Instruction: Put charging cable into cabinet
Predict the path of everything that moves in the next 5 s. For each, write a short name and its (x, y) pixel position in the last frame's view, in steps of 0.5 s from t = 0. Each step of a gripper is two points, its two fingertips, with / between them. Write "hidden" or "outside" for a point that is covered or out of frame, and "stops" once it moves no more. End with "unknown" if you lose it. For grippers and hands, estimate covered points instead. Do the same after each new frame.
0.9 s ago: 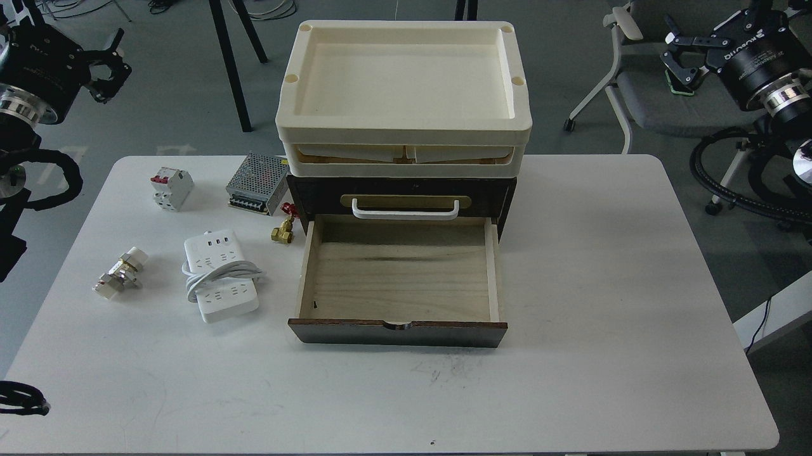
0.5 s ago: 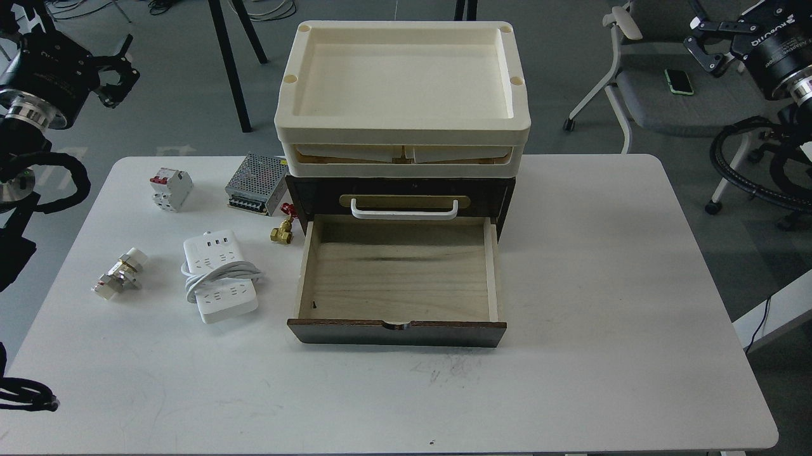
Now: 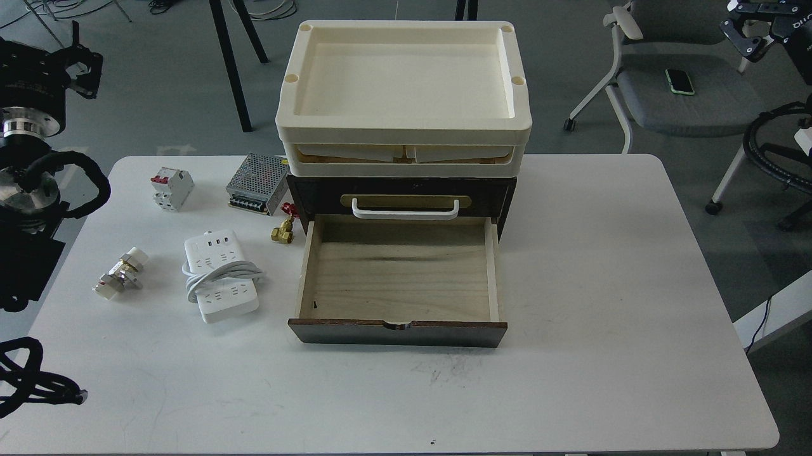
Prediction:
white power strip with wrapped cable: (222, 275) (222, 275) (222, 275) (222, 275) (222, 275) (222, 275) (222, 275) (224, 273) (215, 258) (231, 252) (319, 263)
robot's left gripper: (7, 3)/(81, 23) outside (145, 49)/(97, 22) (158, 286)/(124, 248) (220, 275)/(192, 246) (236, 279)/(209, 254) (249, 281)/(224, 260) (238, 271)/(235, 269) (230, 235)/(229, 234) (232, 226)/(231, 226) (355, 229)/(354, 229)
robot's right gripper: outside outside/(746, 8) outside/(769, 3) outside/(769, 11) outside/(767, 17) outside/(769, 21) outside/(769, 25) outside/(770, 31) outside/(775, 29) outside/(781, 25) outside/(781, 25)

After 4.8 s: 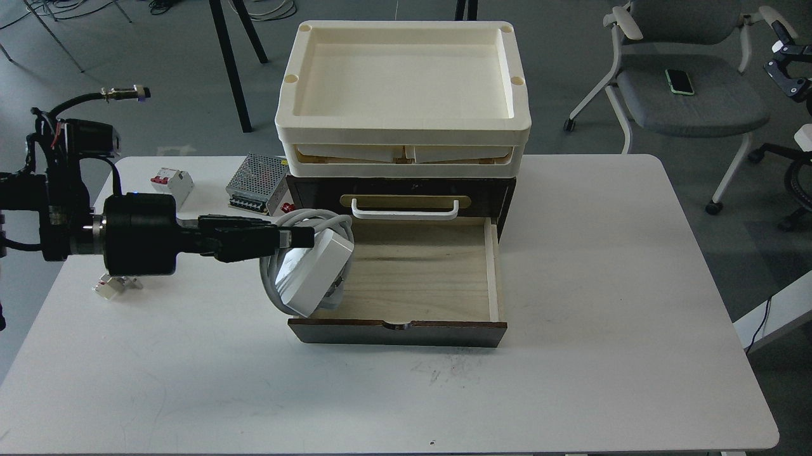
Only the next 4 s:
white power strip with wrapped cable: (308, 265) (338, 259) (367, 253) (380, 256) (401, 273) (410, 283) stops
robot's left gripper: (307, 234)/(306, 234) (387, 227)/(386, 227) (385, 235)/(384, 235) (373, 231)/(372, 231) (405, 250)/(404, 251) (428, 261)/(409, 271) (423, 250)/(399, 266) (403, 234)/(379, 251) (336, 209)/(317, 228)
robot's right gripper: outside/(781, 24) outside/(780, 31) outside/(777, 38) outside/(771, 47) outside/(774, 55) outside/(774, 60) stops

